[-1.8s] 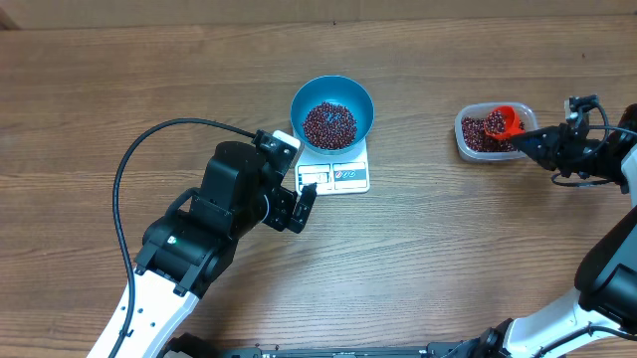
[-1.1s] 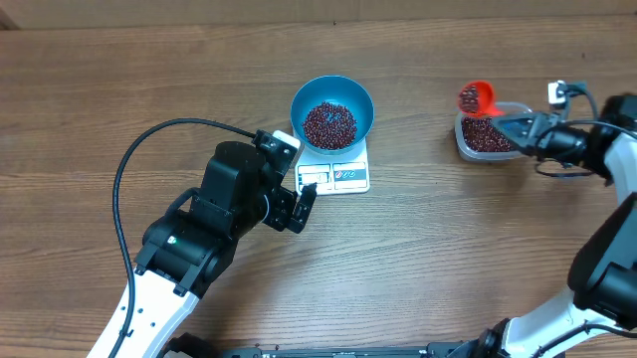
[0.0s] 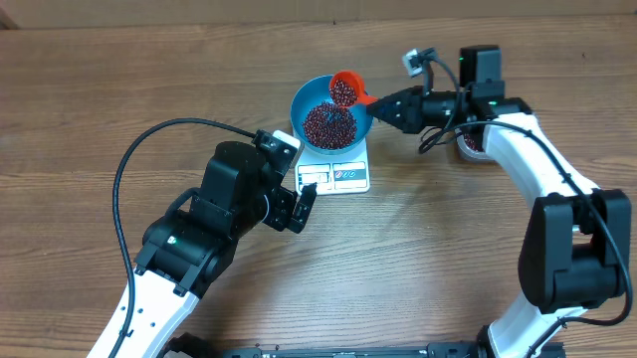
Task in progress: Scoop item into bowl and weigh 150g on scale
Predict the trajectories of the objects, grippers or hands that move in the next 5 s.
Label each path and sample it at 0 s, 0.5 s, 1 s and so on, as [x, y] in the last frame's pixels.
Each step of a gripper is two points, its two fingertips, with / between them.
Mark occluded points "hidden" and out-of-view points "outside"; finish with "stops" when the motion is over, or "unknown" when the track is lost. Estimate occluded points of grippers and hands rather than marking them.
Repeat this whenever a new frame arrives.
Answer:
orange scoop with blue handle: [355, 94] [352, 97] [351, 96] [350, 95] [352, 95] [384, 95] [442, 101] [508, 111] hidden hidden hidden
robot's right gripper: [368, 108]/[368, 108] [365, 110]/[365, 110] [369, 108]/[369, 108] [370, 105]/[370, 105] [367, 106]/[367, 106] [394, 117]/[394, 117] [459, 110]/[459, 110] [503, 133]/[503, 133] [500, 145]/[500, 145] stops

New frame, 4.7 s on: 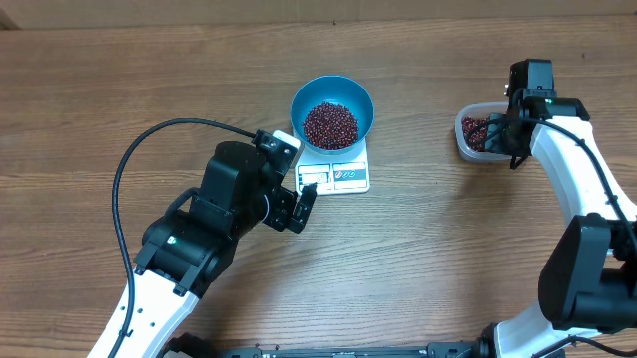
orange scoop with blue handle: hidden hidden hidden hidden hidden [487, 137] [486, 137] [490, 135] [502, 131] [497, 125] [468, 110]
robot's right gripper: [506, 144]/[506, 144] [505, 144]/[505, 144] [494, 145]/[494, 145] [480, 150]/[480, 150] [477, 149]/[477, 149] [483, 148]/[483, 148] [477, 150]/[477, 150] [483, 145]/[483, 145] [504, 142]/[504, 142] [501, 138]/[501, 138] [478, 124]/[478, 124]

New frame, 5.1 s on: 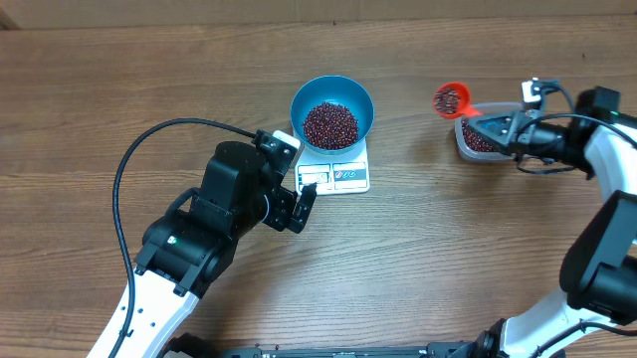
orange scoop with blue handle: [461, 106] [409, 104] [367, 106] [350, 111] [347, 109] [347, 108] [346, 107] [347, 109] [360, 99] [381, 83] [445, 67]
robot's right gripper: [467, 124]/[467, 124] [407, 124]/[407, 124] [386, 120]/[386, 120] [357, 126]/[357, 126] [358, 122]/[358, 122] [361, 121]/[361, 121] [363, 120]/[363, 120] [364, 120]/[364, 120] [368, 113]/[368, 113] [375, 108]/[375, 108] [455, 87]/[455, 87]

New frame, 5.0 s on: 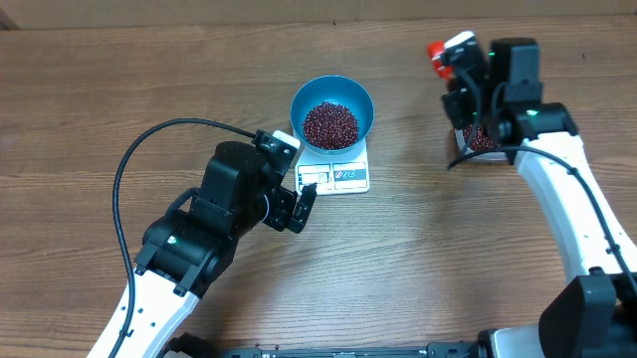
orange scoop with blue handle: [445, 67] [498, 105] [503, 128] [509, 135] [502, 139] [491, 141] [497, 137] [503, 132] [497, 128] stops
robot's right gripper: [455, 87]/[455, 87] [497, 130]/[497, 130] [499, 150]/[499, 150] [508, 156]/[508, 156] [497, 161]/[497, 161] [482, 161]/[482, 161] [493, 162]/[493, 162] [507, 156]/[507, 156] [495, 151]/[495, 151] stops

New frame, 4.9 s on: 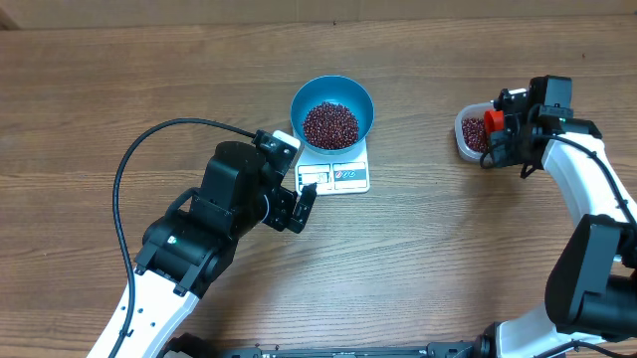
orange scoop with blue handle: [495, 128] [490, 130] [481, 137] [478, 140] [483, 142] [487, 140] [489, 143] stops
robot's right gripper: [500, 149]/[500, 149] [485, 152]/[485, 152] [472, 165]/[472, 165] [468, 167]/[468, 167] [476, 167]/[476, 167] [483, 152]/[489, 151] [483, 143]/[496, 142] [503, 121]/[529, 140] [522, 107]/[526, 134] [557, 101]/[570, 136] [520, 146]/[522, 179]

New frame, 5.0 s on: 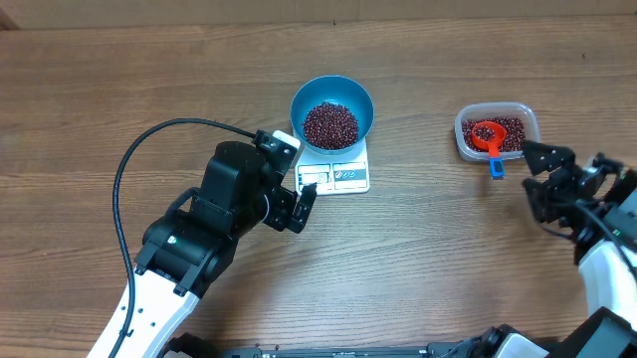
robot's right gripper: [520, 146]/[522, 179] [493, 147]/[496, 179] [492, 141]/[494, 176] [487, 153]/[486, 186] [496, 156]/[495, 184] [501, 152]/[498, 181] [492, 153]/[490, 179] [491, 162]/[490, 179] [495, 155]/[493, 170] [496, 157]/[495, 168] [496, 161]/[496, 162]

